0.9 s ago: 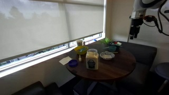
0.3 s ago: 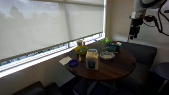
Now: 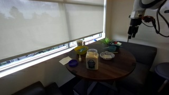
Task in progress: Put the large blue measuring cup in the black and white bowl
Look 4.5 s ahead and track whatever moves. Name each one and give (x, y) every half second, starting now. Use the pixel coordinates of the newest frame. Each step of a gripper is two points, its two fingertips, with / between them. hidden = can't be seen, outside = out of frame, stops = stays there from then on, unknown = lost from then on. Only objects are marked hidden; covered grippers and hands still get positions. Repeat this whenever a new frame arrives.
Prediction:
large blue measuring cup: (112, 49) (112, 49) (112, 49) (112, 49) (112, 48) (112, 48) (113, 48) (111, 49) (107, 52) (105, 55)
gripper: (133, 37)/(129, 39) (120, 41)/(117, 43) (114, 45)/(113, 48) (114, 46)/(113, 49) (113, 49)/(113, 50) (111, 48)/(111, 48) (113, 45)/(113, 45) (113, 48)/(113, 48) (107, 52)/(107, 52) (106, 54)/(106, 54)

